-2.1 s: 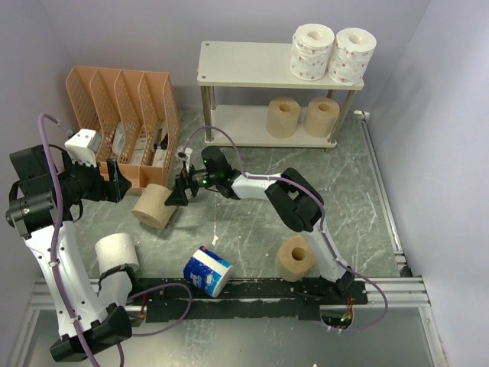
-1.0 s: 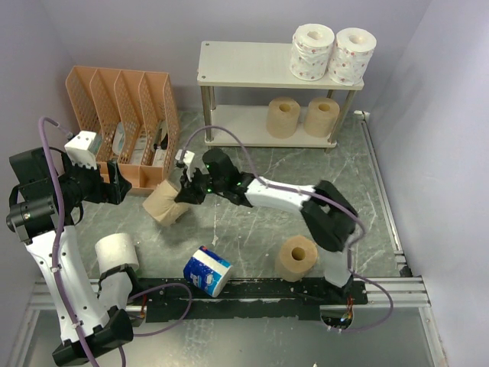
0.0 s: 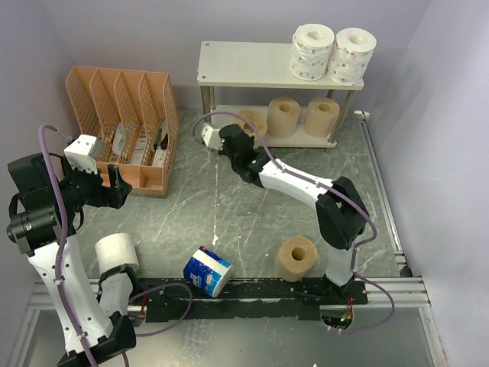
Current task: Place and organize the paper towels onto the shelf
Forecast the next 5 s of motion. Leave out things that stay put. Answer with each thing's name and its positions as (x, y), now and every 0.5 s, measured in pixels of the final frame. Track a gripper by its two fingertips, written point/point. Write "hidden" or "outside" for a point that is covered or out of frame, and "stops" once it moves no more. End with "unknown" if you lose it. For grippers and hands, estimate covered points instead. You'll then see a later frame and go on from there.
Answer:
brown paper towel roll: (250, 128) (260, 119) (266, 111) stops
blue wrapped paper towel roll: (208, 271) (208, 271) (208, 271) (208, 271) (208, 271) (208, 271) (209, 271) (212, 271) (215, 259) (217, 185) (236, 110)
brown paper towel roll: (283, 117) (289, 117) (294, 116) stops
robot's left gripper: (103, 180)/(131, 186) (102, 181)/(131, 187) (102, 181)/(131, 187) (102, 181)/(131, 187) (108, 180)/(134, 189) stops
robot's right gripper: (243, 136)/(244, 134) (245, 122)/(246, 120) (261, 122)/(269, 111) (233, 124)/(254, 103) (233, 181)/(253, 155) (204, 246)/(203, 221) (186, 268)/(181, 246) (197, 276)/(193, 256) (197, 263)/(197, 260) (200, 175)/(201, 171) (217, 106)/(220, 103)

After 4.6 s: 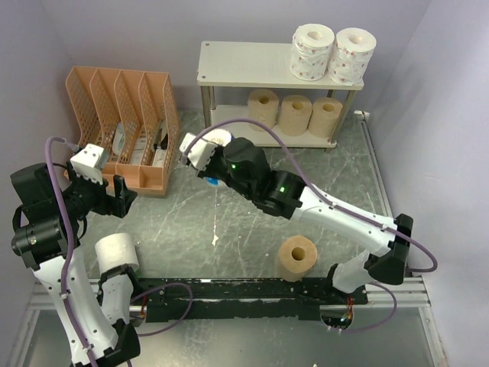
blue wrapped paper towel roll: (218, 157) (243, 91) (267, 37) (274, 48) (277, 53) stops
robot's left gripper: (108, 182)/(136, 192) (108, 182)/(136, 191) (106, 183)/(135, 192) (106, 182)/(134, 191) (106, 182)/(134, 190) (102, 182)/(131, 189) (90, 174)/(126, 186) (96, 184)/(131, 196) (98, 187)/(133, 199) stops
robot's right gripper: (204, 150)/(206, 146) (225, 86)/(228, 83) (251, 26)/(255, 24) (260, 38)/(264, 36) (257, 43)/(282, 31) (223, 63)/(257, 42) (161, 227)/(170, 203) (122, 237)/(127, 218) (111, 251)/(114, 236) (110, 255)/(111, 242) (115, 245)/(116, 244)

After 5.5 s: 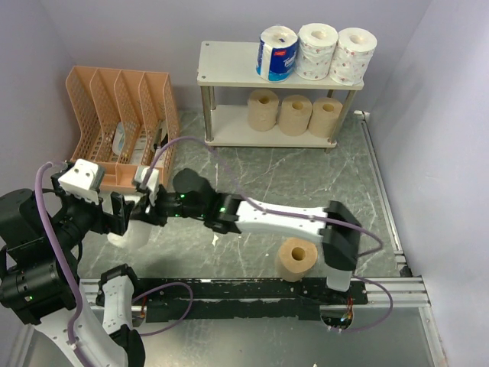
plain white paper towel roll: (131, 227) (175, 177) (204, 128) (214, 79) (216, 75) (235, 60) (245, 77) (235, 159) (183, 185) (171, 200) (170, 201)
robot's left gripper: (100, 189)/(134, 200) (100, 190)/(134, 202) (100, 189)/(134, 200) (100, 184)/(133, 195) (100, 184)/(133, 195) (100, 184)/(133, 194) (98, 186)/(132, 196) (97, 187)/(131, 195) (98, 181)/(130, 190) (103, 170)/(130, 179) (102, 177)/(131, 186)
robot's right gripper: (130, 215)/(131, 212) (175, 187)/(177, 184) (200, 101)/(202, 98) (206, 62)/(208, 60) (212, 46)/(214, 45) (234, 26)/(235, 25) (235, 23)/(236, 22) (207, 56)/(208, 56) (199, 148)/(222, 119) (195, 204)/(205, 177) (156, 222)/(156, 191)

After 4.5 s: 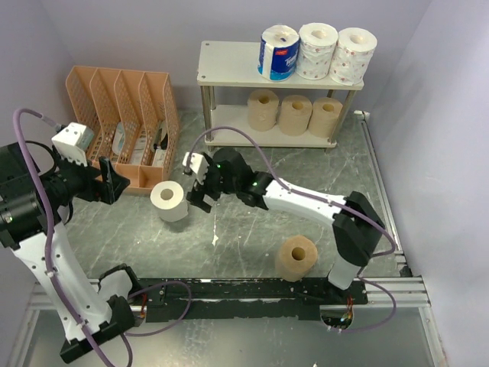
plain white paper towel roll: (170, 201) (170, 201) (170, 201) (169, 199) (184, 180) (210, 92) (226, 59) (243, 50) (241, 40) stops
robot's left gripper: (102, 171)/(130, 180) (102, 177)/(131, 186) (102, 178)/(132, 188) (102, 178)/(131, 187) (102, 179)/(132, 188) (102, 179)/(132, 188) (103, 179)/(133, 189) (102, 179)/(133, 189) (102, 178)/(131, 187) (116, 165)/(139, 175) (229, 189)/(235, 212)
robot's right gripper: (189, 203)/(198, 176) (156, 223)/(157, 193) (163, 219)/(163, 195) (163, 203)/(163, 200) (181, 187)/(181, 180) (196, 92)/(199, 85) (214, 64)/(219, 57) (227, 53)/(233, 47) (208, 54)/(234, 31) (243, 94)/(285, 67) (317, 170)/(354, 164)

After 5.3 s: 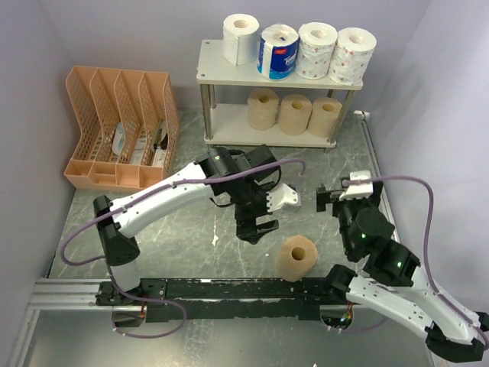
brown paper towel roll: (296, 258) (296, 258) (296, 258) (296, 258) (296, 258) (290, 223) (271, 162) (249, 117) (236, 120) (234, 123) (231, 124)
robot's left gripper: (255, 217)/(255, 243) (282, 225)/(282, 249) (291, 226)/(295, 244) (293, 233)/(298, 247) (293, 245)/(293, 245) (290, 226)/(290, 226) (246, 132)/(247, 132) (235, 114)/(236, 114) (230, 118)/(230, 118) (226, 119)/(228, 118) (215, 118)/(237, 108)
robot's right gripper: (323, 183)/(360, 179) (358, 193)/(394, 203) stops

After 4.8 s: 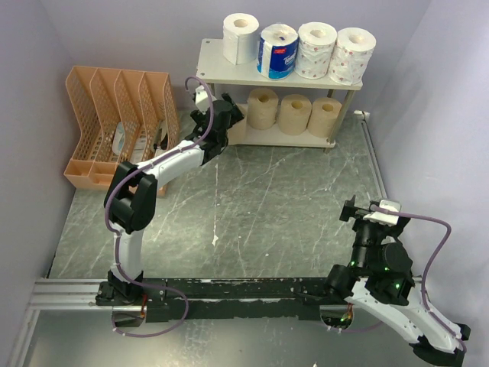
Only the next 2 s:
robot's left gripper: (216, 118)/(237, 107) (215, 126)/(241, 121) (175, 122)/(203, 135) (129, 154)/(158, 163) (115, 178)/(144, 178)
robot's right gripper: (356, 194)/(392, 203) (355, 194)/(390, 203) (351, 194)/(387, 201) (349, 193)/(385, 200) (344, 193)/(379, 199)

